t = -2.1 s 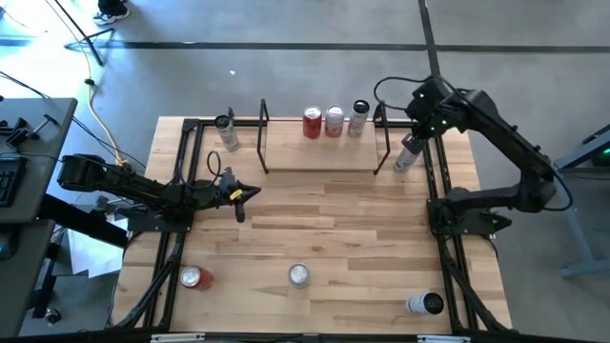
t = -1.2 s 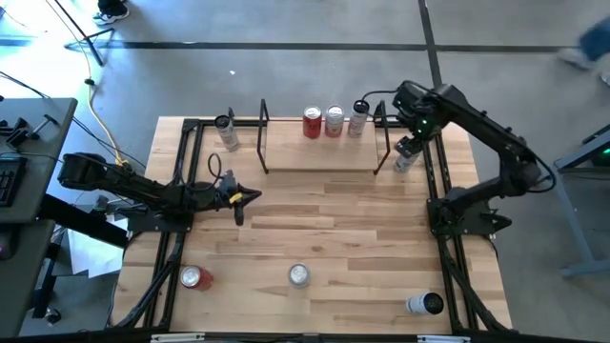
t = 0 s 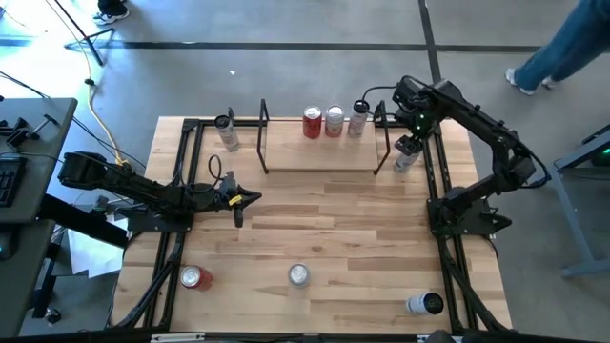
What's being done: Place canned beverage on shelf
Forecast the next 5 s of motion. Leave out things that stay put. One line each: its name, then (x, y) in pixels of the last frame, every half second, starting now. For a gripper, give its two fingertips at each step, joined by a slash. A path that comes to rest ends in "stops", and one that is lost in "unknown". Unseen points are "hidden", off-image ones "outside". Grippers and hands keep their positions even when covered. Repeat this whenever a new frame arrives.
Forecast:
slim silver can with black lid: (408, 155) (408, 155) (406, 154) (406, 154) (407, 154) (411, 153) (395, 155) (359, 181) (322, 188) (308, 185) (305, 186)
robot's right gripper: (410, 148)/(421, 137) (412, 165)/(421, 153) (406, 156)/(415, 144) (406, 156)/(415, 144) (407, 155)/(414, 145) (413, 155)/(422, 146) (405, 156)/(415, 148) (370, 183)/(379, 173) (323, 192)/(331, 181) (307, 190)/(315, 179) (301, 192)/(309, 176)

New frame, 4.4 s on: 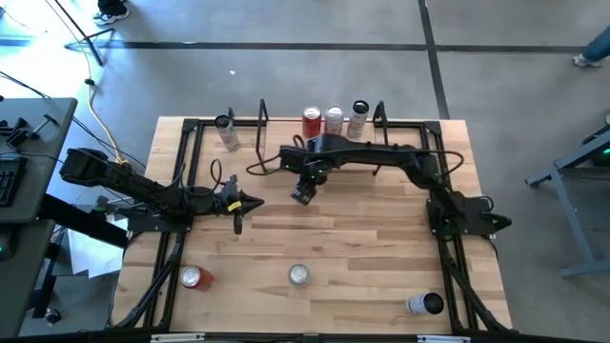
robot's left gripper: (264, 202)/(264, 202) (264, 202)/(264, 202) (263, 199)/(264, 205) (262, 202)/(263, 208) (267, 204)/(267, 205) (289, 197)/(289, 198) (289, 178)/(294, 192) (294, 173)/(301, 191) (296, 172)/(304, 189) (300, 170)/(307, 187) (305, 175)/(311, 190)
robot's right gripper: (308, 189)/(316, 178) (302, 192)/(310, 176) (305, 190)/(311, 173) (321, 168)/(323, 159) (326, 174)/(327, 174) (335, 167)/(335, 167) (341, 157)/(341, 157) (340, 159)/(340, 159) (339, 161)/(339, 161) stops

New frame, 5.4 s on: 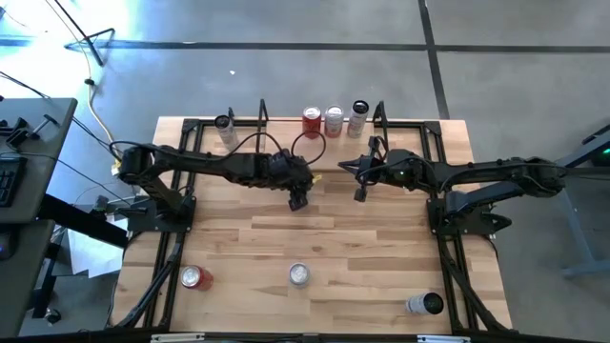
slim silver can with black lid: (301, 185) (299, 171) (293, 152) (284, 131) (284, 124) (284, 118) stops
robot's left gripper: (303, 172)/(308, 186) (298, 157)/(304, 171) (287, 133)/(294, 146) (278, 113)/(285, 125) (282, 102)/(289, 114) (282, 101)/(289, 113) (283, 101)/(290, 114) (283, 101)/(291, 114) (282, 99)/(291, 114) (279, 96)/(287, 112) (277, 118)/(284, 136)

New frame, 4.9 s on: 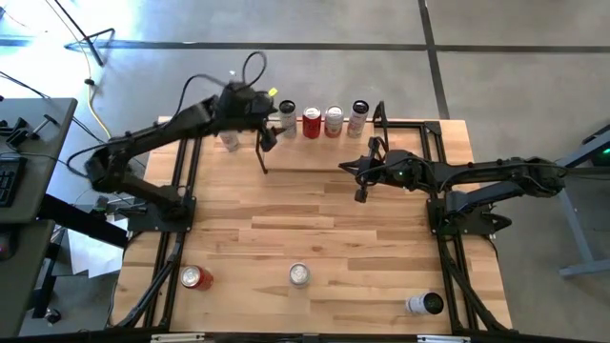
robot's left gripper: (278, 111)/(286, 129) (273, 157)/(277, 175) (281, 186)/(279, 206) (282, 218)/(282, 220) (245, 164)/(245, 164) (220, 131)/(224, 136) (215, 113)/(228, 125) (213, 112)/(228, 121) (214, 113)/(229, 122) (216, 121)/(230, 130) (222, 128)/(232, 135)

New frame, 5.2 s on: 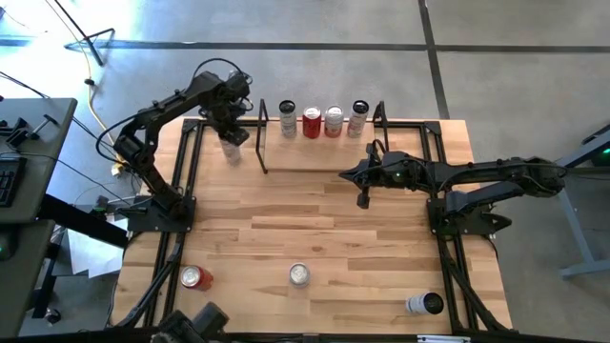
slim silver can with black lid: (229, 147) (225, 164) (252, 191) (298, 196) (311, 198) stops
robot's left gripper: (222, 134)/(231, 143) (217, 150)/(227, 160) (242, 177)/(251, 188) (289, 182)/(296, 195) (305, 180)/(313, 191) (303, 178)/(313, 194) (304, 182)/(313, 200) (303, 182)/(312, 203) (312, 172)/(319, 197) (297, 188)/(302, 211) (284, 191)/(287, 212)
robot's right gripper: (339, 174)/(339, 174) (339, 174)/(339, 174) (343, 181)/(343, 181) (356, 191)/(356, 191) (363, 191)/(363, 191) (363, 191)/(363, 191) (363, 191)/(363, 191) (361, 197)/(361, 197) (349, 201)/(350, 199) (329, 211)/(335, 198) (315, 207)/(326, 193)

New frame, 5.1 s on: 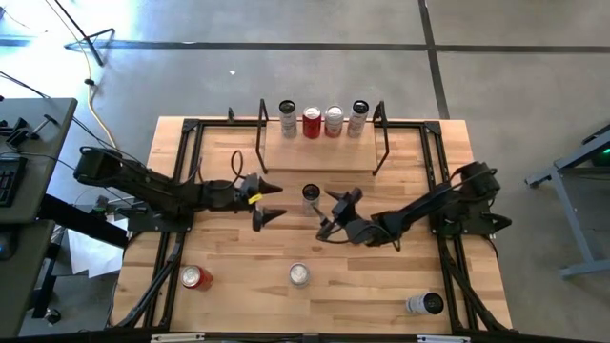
robot's left gripper: (283, 190)/(286, 211) (282, 189)/(286, 210) (282, 187)/(287, 207) (286, 188)/(292, 207) (284, 183)/(292, 202) (288, 168)/(296, 187) (292, 171)/(298, 190) (290, 182)/(294, 202) (288, 188)/(293, 209) (285, 188)/(289, 209) (281, 185)/(285, 205)
robot's right gripper: (313, 205)/(325, 192) (303, 198)/(316, 185) (301, 199)/(312, 185) (310, 201)/(318, 184) (320, 207)/(324, 198) (314, 207)/(314, 206) (314, 200)/(314, 200) (319, 194)/(319, 194) (320, 196)/(323, 190) (322, 200)/(325, 194) (315, 206)/(323, 188)

